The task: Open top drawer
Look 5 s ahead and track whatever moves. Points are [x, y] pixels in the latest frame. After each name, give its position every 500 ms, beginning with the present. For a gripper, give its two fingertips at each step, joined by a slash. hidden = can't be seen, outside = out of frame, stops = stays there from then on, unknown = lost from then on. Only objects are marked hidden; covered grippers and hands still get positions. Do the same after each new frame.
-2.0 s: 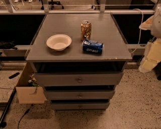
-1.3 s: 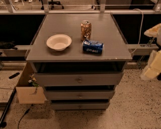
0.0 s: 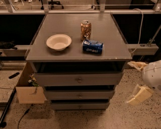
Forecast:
robot gripper: [128, 63]/[127, 103] [127, 63]/[125, 103] [122, 63]/[118, 102] [113, 64]/[110, 100] [110, 65]/[108, 99] [109, 66]/[107, 99] [107, 66]/[106, 97] [106, 66]/[105, 94] [105, 66]/[104, 92] [104, 66]/[102, 91] [101, 69]/[100, 89]

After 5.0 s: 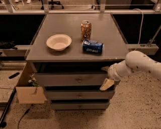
grey top drawer: [79, 74] [79, 74] [79, 74] [79, 76] [79, 76] [79, 76] [79, 76] [79, 77] [79, 78] [79, 80] [79, 80]
robot gripper: [101, 69]/[100, 89] [101, 69]/[100, 82] [100, 70]/[100, 80] [101, 72]/[100, 80] [100, 73]/[100, 80] [100, 73]/[100, 83] [99, 72]/[100, 92] [99, 73]/[98, 90] [99, 76]/[99, 87] [100, 79]/[99, 88] [100, 81]/[100, 89]

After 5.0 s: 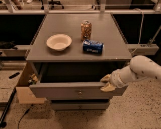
grey top drawer: [79, 80] [79, 82] [79, 82] [79, 82] [79, 82] [79, 82] [78, 85] [78, 87] stops
robot gripper: [100, 81]/[100, 89] [100, 82]/[101, 91] [101, 82]/[101, 91] [101, 80]/[102, 93] [104, 74]/[105, 102] [104, 80]/[104, 99] [104, 87]/[104, 96] [105, 92]/[105, 101] [105, 92]/[105, 101] [104, 90]/[104, 102] [103, 89]/[103, 104]

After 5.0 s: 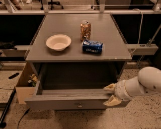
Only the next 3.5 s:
grey top drawer: [78, 87] [78, 88] [78, 89] [78, 90] [78, 91] stops
robot gripper: [103, 89]/[103, 104] [104, 92]/[105, 103] [105, 95]/[106, 103] [106, 98]/[107, 105] [107, 102]/[108, 108] [107, 104]/[108, 111] [107, 104]/[108, 111] [107, 104]/[108, 116]

